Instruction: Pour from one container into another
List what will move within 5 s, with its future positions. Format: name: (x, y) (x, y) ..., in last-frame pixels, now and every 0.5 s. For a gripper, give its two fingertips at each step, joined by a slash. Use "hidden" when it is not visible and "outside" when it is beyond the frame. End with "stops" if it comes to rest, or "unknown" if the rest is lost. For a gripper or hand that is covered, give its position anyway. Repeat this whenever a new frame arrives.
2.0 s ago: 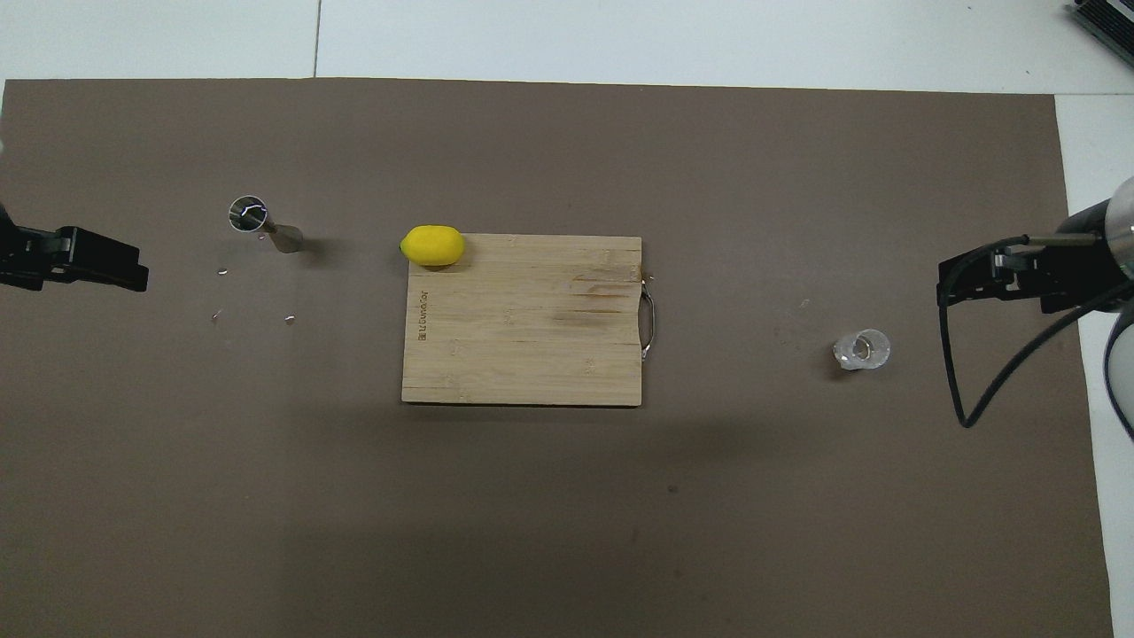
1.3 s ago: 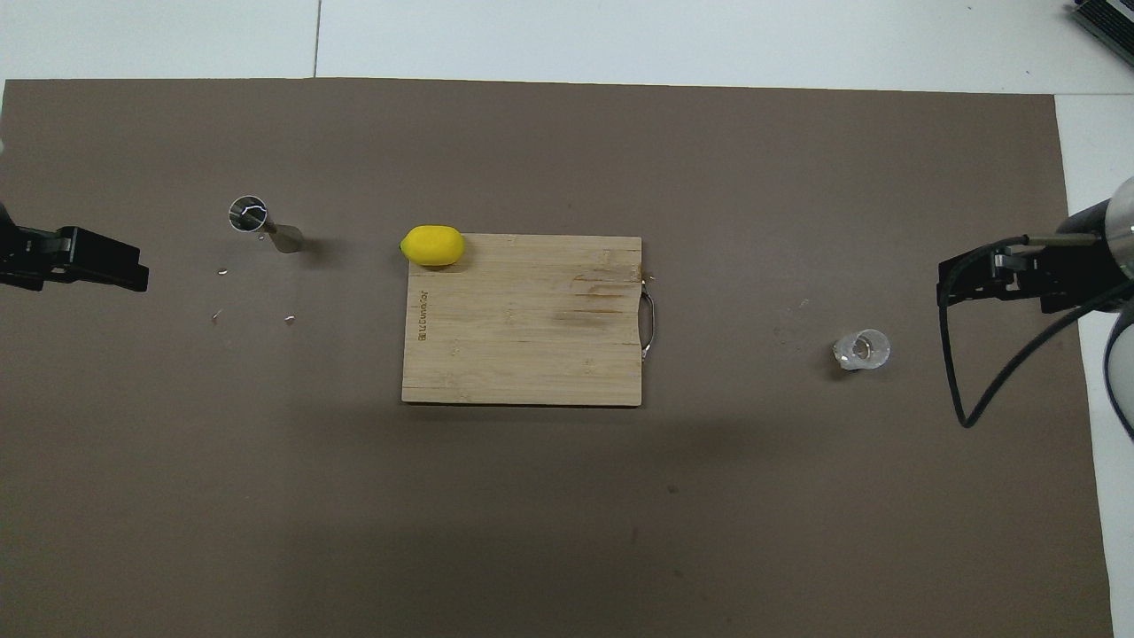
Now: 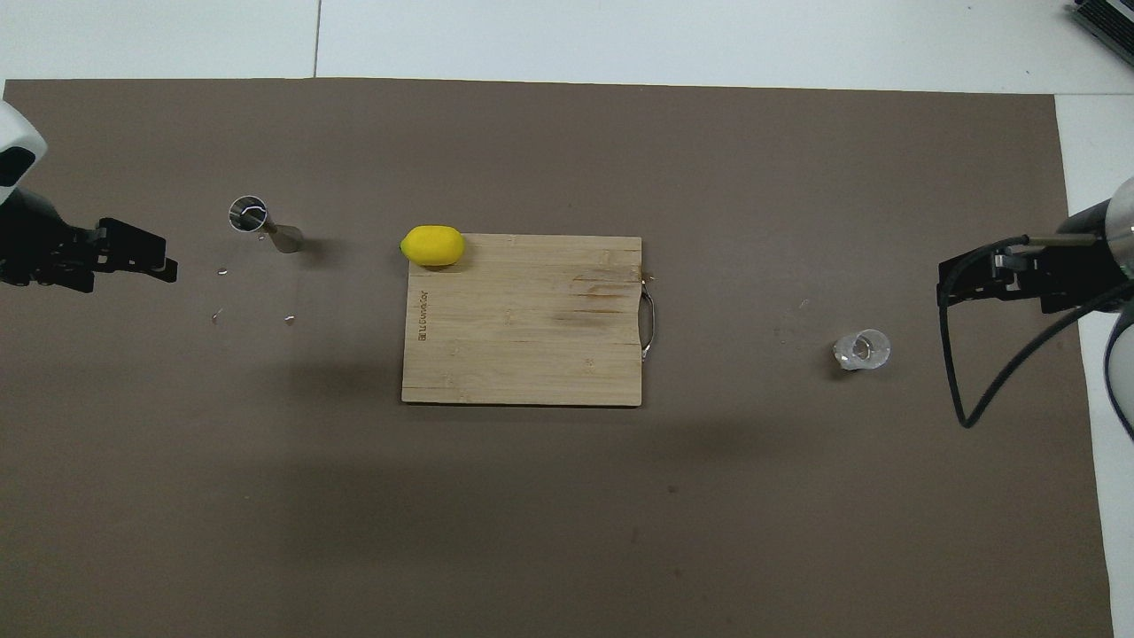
metal jigger: (264, 223) (264, 223) (264, 223) (264, 223) (264, 223) (264, 223) (264, 223) (264, 222) (313, 219) (407, 215) (502, 210)
robot's left gripper: (165, 270)/(86, 280) (151, 280)/(108, 321) (150, 239)/(160, 307) (185, 198)/(211, 256) (204, 187)/(233, 242) (226, 193)/(254, 249) (229, 186)/(259, 242) (241, 195)/(258, 226) (269, 177)/(283, 209) (392, 155)/(402, 193) (502, 171)/(512, 209)

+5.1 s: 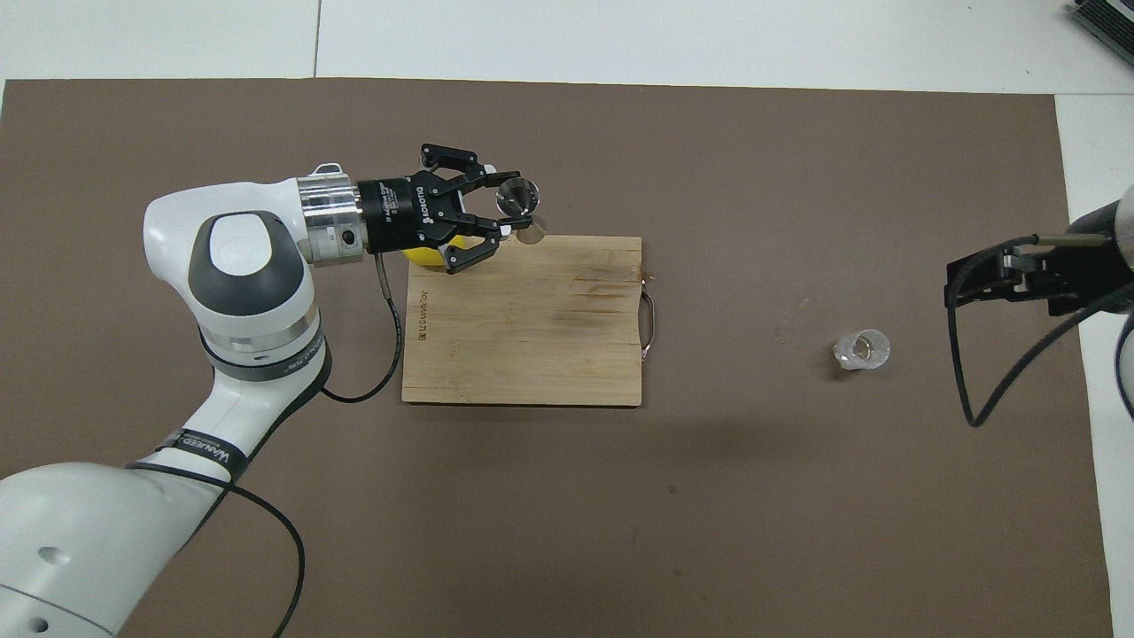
metal jigger: (521, 209) (591, 242) (601, 260) (599, 266) stops
robot's left gripper: (519, 176)/(530, 215) (591, 211)/(606, 246) (598, 229)/(614, 263) (597, 235)/(612, 268) (596, 236)/(612, 268) (583, 224)/(613, 285) (576, 211)/(607, 273) (532, 190)/(554, 263) (399, 166)/(406, 245) (301, 145)/(291, 224) (237, 151)/(200, 224)
robot's right gripper: (1052, 304)/(953, 297) (1054, 306)/(955, 295) (1052, 322)/(958, 283) (1017, 324)/(952, 265) (964, 325)/(930, 257) (927, 343)/(908, 278) (905, 360)/(891, 297) (888, 376)/(877, 316) (872, 384)/(861, 324) (865, 379)/(857, 319) (859, 380)/(851, 321)

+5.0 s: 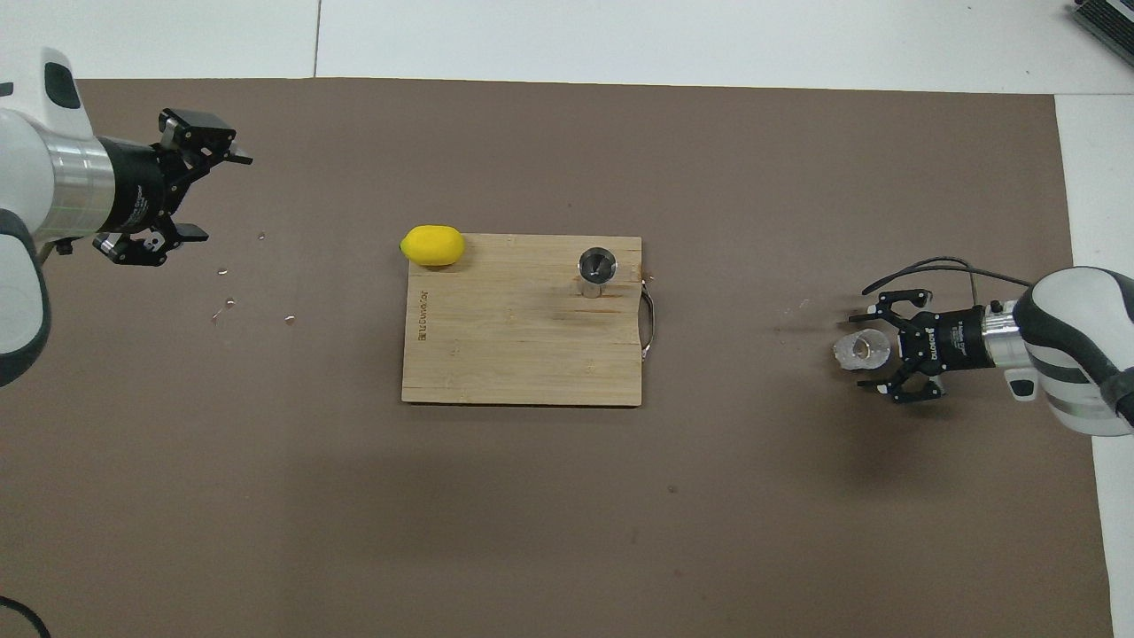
small clear glass: (861, 351) (863, 347) (855, 327) (797, 278) (723, 247) (669, 241) (635, 250) (623, 258) (620, 261) (617, 264) hidden
robot's left gripper: (238, 156)/(198, 227) (211, 239)/(133, 267) (170, 312)/(75, 318) (153, 308)/(55, 313) (144, 303)/(44, 308) (134, 286)/(33, 290) stops
robot's right gripper: (859, 380)/(851, 321) (849, 361)/(846, 329) (851, 345)/(850, 311) (782, 298)/(783, 262) (711, 274)/(714, 237) (664, 268)/(667, 231) (642, 270)/(641, 233) (645, 278)/(639, 242) (642, 282)/(633, 246) (643, 271)/(632, 235) (646, 263)/(633, 227)

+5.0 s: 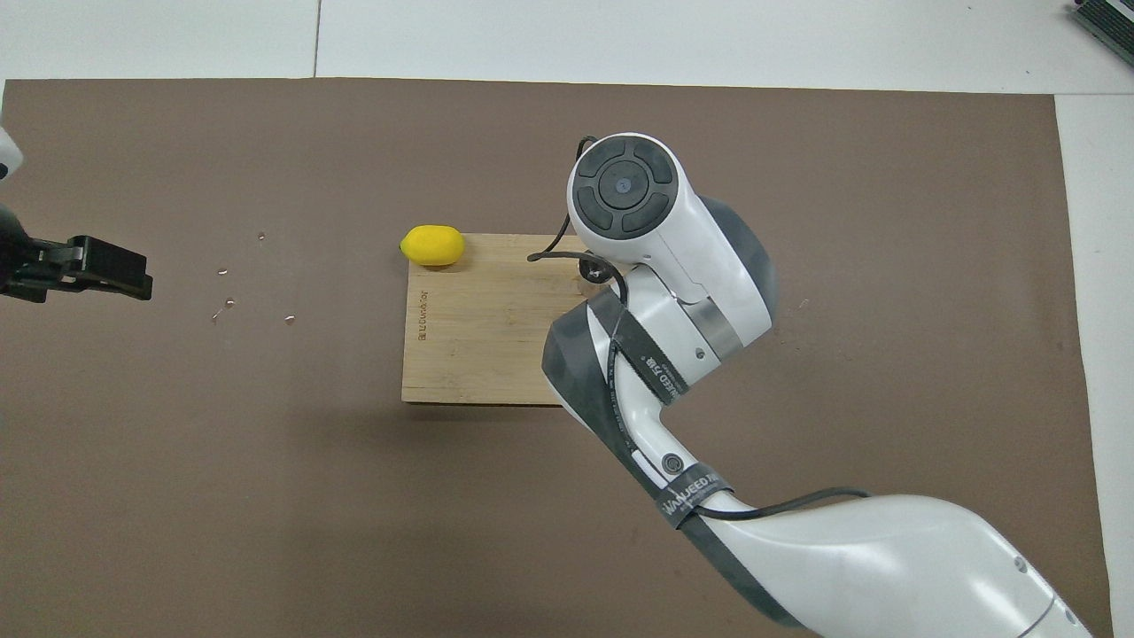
small clear glass: hidden hidden hidden hidden hidden hidden hidden (666, 240) (723, 246) (791, 284) (833, 313)
robot's right gripper: (646, 262)/(633, 227) (646, 257)/(632, 221) (643, 256)/(627, 221) (638, 263)/(622, 229) (641, 262)/(625, 228) (644, 262)/(629, 227) (649, 260)/(638, 224) (668, 257)/(659, 221) (722, 268)/(716, 233) (781, 305)/(779, 272) (829, 334)/(826, 301)

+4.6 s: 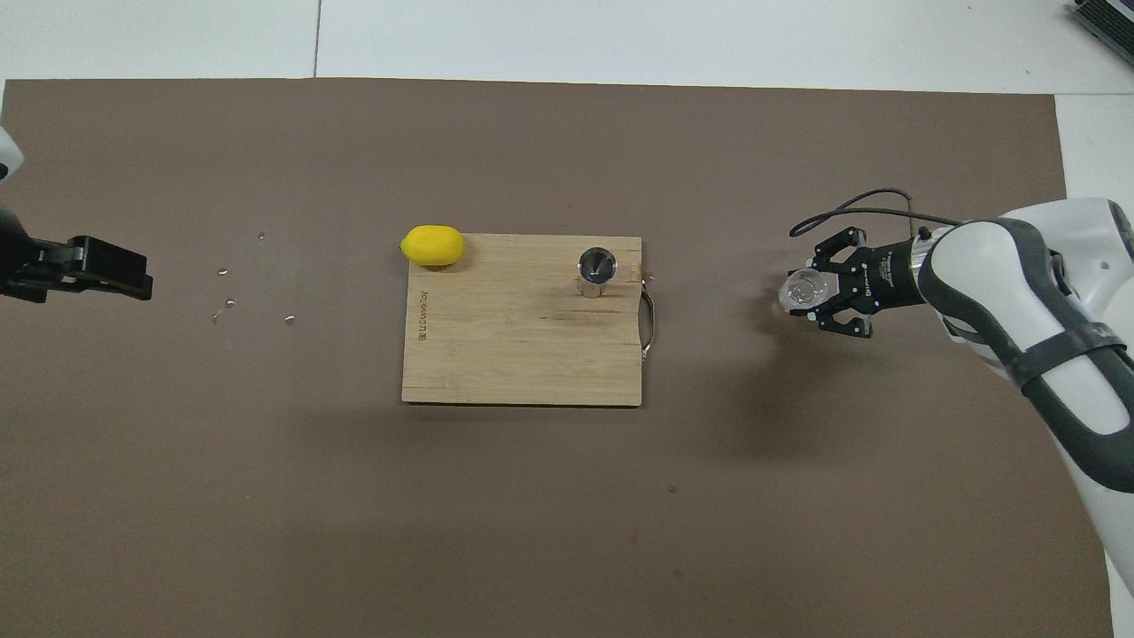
small clear glass: (806, 292) (842, 320) (863, 339) stops
robot's right gripper: (793, 310)/(791, 277) (843, 343)/(839, 310) (856, 356)/(850, 316) (867, 362)/(858, 300) (900, 362)/(881, 298) (890, 363)/(831, 329) (887, 322)/(814, 309) (967, 283)/(879, 265) (1029, 279)/(930, 261) (1029, 296)/(929, 285) (1023, 297)/(924, 291)

